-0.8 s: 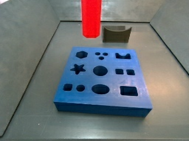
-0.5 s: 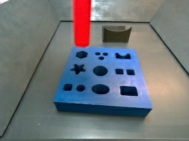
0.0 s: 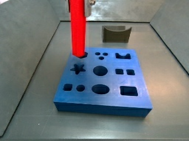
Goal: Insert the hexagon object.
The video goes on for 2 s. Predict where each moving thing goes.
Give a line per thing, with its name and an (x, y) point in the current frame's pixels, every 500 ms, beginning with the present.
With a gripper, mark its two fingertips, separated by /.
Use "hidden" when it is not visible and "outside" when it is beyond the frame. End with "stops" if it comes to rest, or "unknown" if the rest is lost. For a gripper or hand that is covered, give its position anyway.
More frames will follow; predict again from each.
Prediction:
red hexagonal peg: (78, 27) (82, 27) (81, 32) (80, 38) (77, 46)
gripper: (85, 14)/(73, 11) (88, 17)/(78, 13) (87, 22)/(77, 17) (86, 31)/(77, 27) (81, 41)/(72, 37)

